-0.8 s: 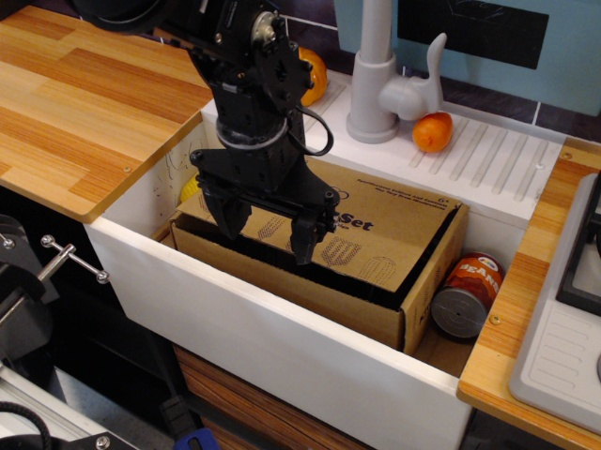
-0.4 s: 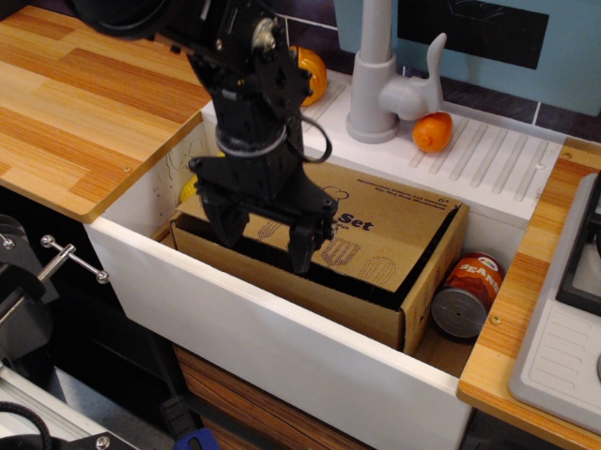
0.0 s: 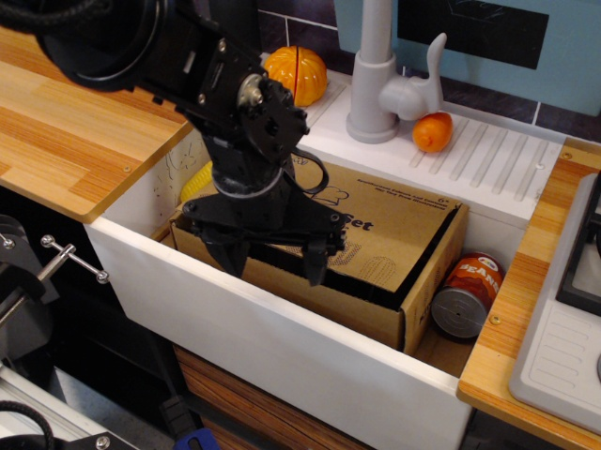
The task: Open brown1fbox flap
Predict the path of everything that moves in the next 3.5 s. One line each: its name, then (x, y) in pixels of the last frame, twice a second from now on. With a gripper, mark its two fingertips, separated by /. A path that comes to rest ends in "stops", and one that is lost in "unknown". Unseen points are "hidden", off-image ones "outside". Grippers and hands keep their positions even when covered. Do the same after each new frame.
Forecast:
brown cardboard box flap: (321, 211) (321, 211) (321, 213) (321, 216) (321, 218) (329, 190) (336, 151) (341, 123)
black robot gripper: (236, 277)/(316, 285) (256, 275)/(332, 260) (265, 281)/(334, 255) (277, 280)/(345, 253) (276, 279)/(347, 253) (270, 226)/(350, 210) (286, 152)/(366, 146) (305, 96)/(380, 98)

